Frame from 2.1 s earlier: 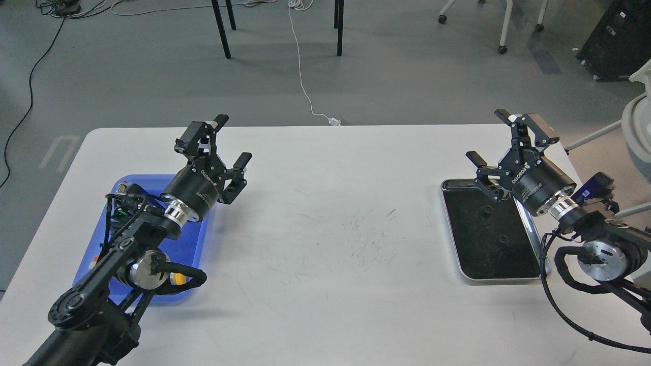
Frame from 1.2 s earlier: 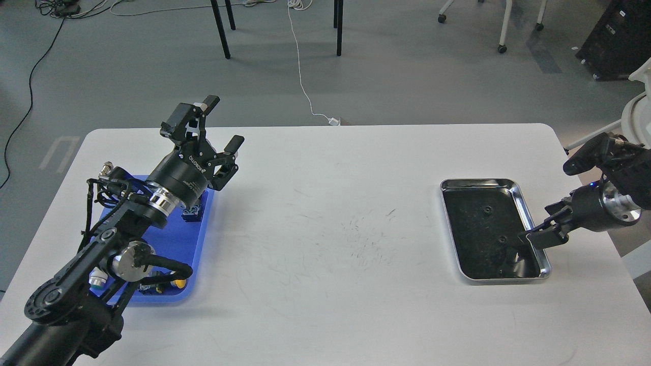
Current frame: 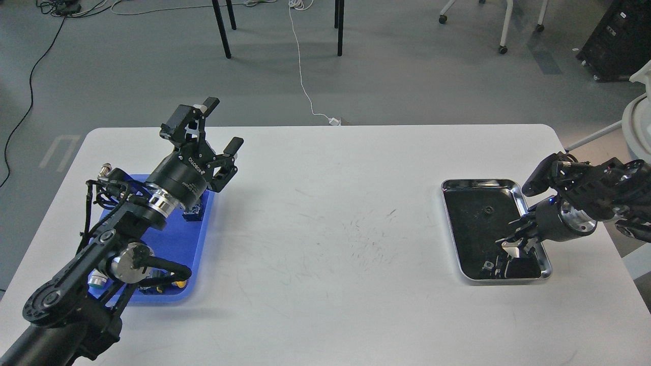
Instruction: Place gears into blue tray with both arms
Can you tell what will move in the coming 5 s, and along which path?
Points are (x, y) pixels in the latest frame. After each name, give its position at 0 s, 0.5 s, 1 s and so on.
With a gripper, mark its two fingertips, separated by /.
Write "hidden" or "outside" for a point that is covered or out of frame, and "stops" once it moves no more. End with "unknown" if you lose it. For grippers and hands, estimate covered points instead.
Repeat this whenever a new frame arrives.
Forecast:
small black gear: (503, 240) (503, 240) (501, 242) (452, 224) (356, 224) (334, 249) stops
robot's left gripper: (214, 102)/(238, 138) (215, 104)/(240, 140) (214, 105)/(239, 142) (212, 103)/(237, 139) (195, 93)/(223, 130) (191, 96)/(220, 132) (193, 98)/(221, 133) (193, 101)/(220, 137) (239, 114)/(251, 144) (351, 245)/(331, 213) (343, 261)/(330, 234)
robot's right gripper: (500, 246)/(513, 230) (501, 248)/(506, 240) (500, 247)/(504, 242) (476, 209)/(481, 204) (348, 228)/(352, 222) (332, 252)/(336, 244) (331, 261)/(342, 238) (325, 196)/(350, 175) (446, 78)/(438, 114) (544, 111)/(509, 145) (553, 113)/(518, 147)

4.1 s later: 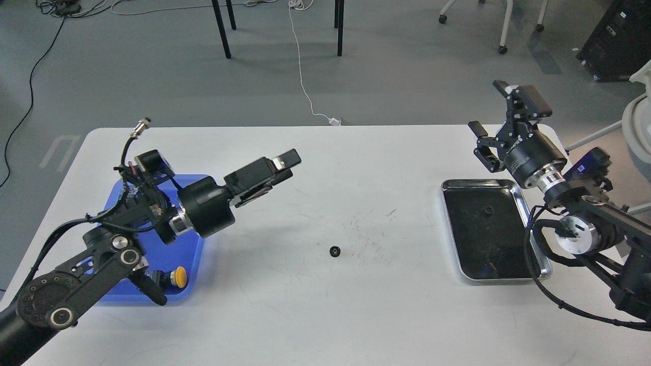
small black gear: (335, 251) (335, 251) (335, 251) (335, 251) (335, 246) (254, 238) (160, 247) (155, 251) stops
robot's left gripper: (295, 154)/(289, 170) (354, 246)/(336, 213) (344, 260)/(332, 237) (346, 257)/(340, 246) (342, 248)/(339, 243) (232, 200)/(229, 194) (167, 248)/(163, 240) (163, 260)/(144, 231) (227, 168)/(202, 152) (227, 90)/(236, 121) (199, 75)/(227, 112)
robot's right gripper: (497, 82)/(472, 120) (548, 114)/(514, 148) (554, 113)/(519, 147) (552, 120)/(517, 154) (557, 115)/(521, 149) (557, 111)/(520, 145) (556, 111)/(519, 145) (556, 111)/(519, 145) (548, 97)/(522, 134) (477, 155)/(501, 163) (484, 193)/(515, 175)

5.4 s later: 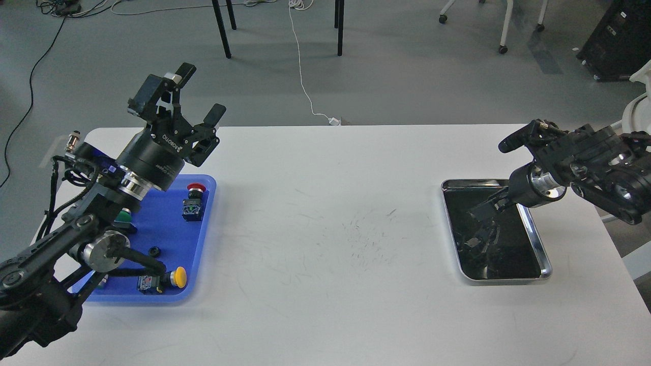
small black gear: hidden hidden (484, 213) (484, 213) (483, 207) (445, 182) (338, 198) (327, 232) (328, 245) stops
robot's left gripper: (189, 69)/(220, 106) (191, 75)/(221, 112) (191, 78)/(221, 114) (192, 79)/(221, 116) (192, 80)/(221, 116) (192, 79)/(221, 116) (175, 85)/(207, 121) (167, 90)/(200, 125) (168, 94)/(200, 129) (167, 95)/(200, 130) (263, 147)/(261, 166)
robot's right gripper: (473, 214)/(501, 197) (477, 213)/(498, 200) (477, 218)/(498, 204) (478, 215)/(492, 206) (483, 214)/(488, 210) (455, 169)/(460, 165) (329, 201)/(333, 196) (325, 233)/(330, 226) (324, 251)/(331, 240) (306, 216)/(329, 193) (436, 105)/(435, 137)

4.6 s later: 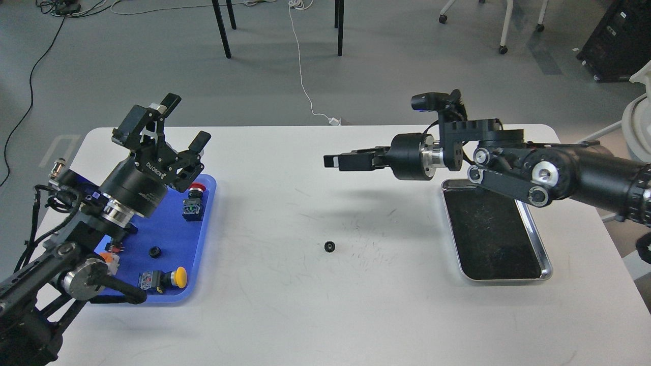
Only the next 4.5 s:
small black gear: (330, 246) (330, 246) (330, 246) (330, 246) (313, 245) (211, 232) (152, 227) (159, 233) stops
robot's left gripper: (173, 98)/(204, 133) (314, 200)/(295, 196) (336, 259)/(322, 228) (330, 251)/(325, 240) (335, 248)/(333, 243) (207, 207)/(204, 201) (150, 232)/(145, 226) (166, 244)/(147, 218) (217, 146)/(190, 130) (231, 99)/(243, 130)
robot's right gripper: (320, 171)/(346, 163) (484, 111)/(467, 146) (535, 141)/(505, 172) (535, 141)/(505, 172) (536, 140)/(505, 171) (531, 139)/(501, 170) (526, 140)/(496, 171) (527, 139)/(497, 171) (531, 134)/(500, 166) (538, 134)/(509, 166)

